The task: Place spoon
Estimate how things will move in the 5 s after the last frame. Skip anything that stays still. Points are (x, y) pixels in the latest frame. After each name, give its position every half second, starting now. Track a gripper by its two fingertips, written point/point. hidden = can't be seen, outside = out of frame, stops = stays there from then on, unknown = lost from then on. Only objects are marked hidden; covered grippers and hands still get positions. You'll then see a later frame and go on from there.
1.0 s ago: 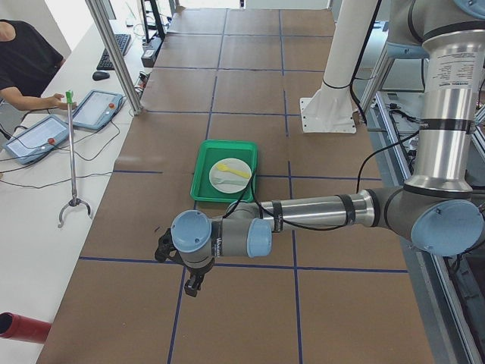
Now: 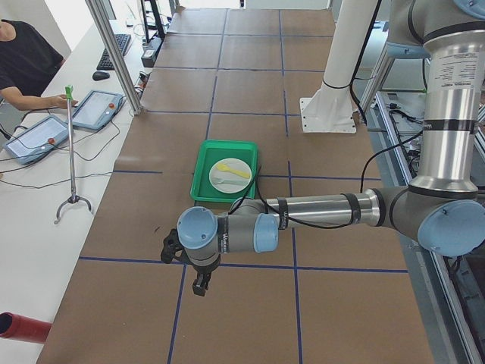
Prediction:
yellow plastic spoon: (233, 171) (233, 171) (233, 171) (233, 171) (233, 171) (233, 171) (233, 171) (233, 171) (233, 170) (231, 160) (232, 156)
black robot gripper: (199, 295)/(200, 291) (204, 256)/(205, 253) (209, 217)/(211, 214) (214, 180)/(216, 178) (218, 179)/(221, 177) (222, 178)/(225, 176) (225, 177)/(228, 175) (227, 176)/(230, 174) (229, 172)/(230, 169) (230, 162)/(231, 160) (231, 159)/(232, 156)

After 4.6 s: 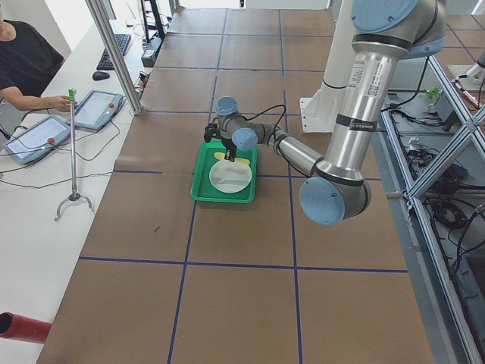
black robot gripper: (230, 161)/(231, 158) (231, 158)/(232, 156) (232, 156)/(233, 153) (230, 155)/(231, 152) (218, 166)/(218, 163) (199, 187)/(200, 184) (183, 209)/(184, 205) (192, 236)/(193, 232) (201, 263)/(202, 258) (208, 269)/(209, 264) (207, 268)/(208, 263)

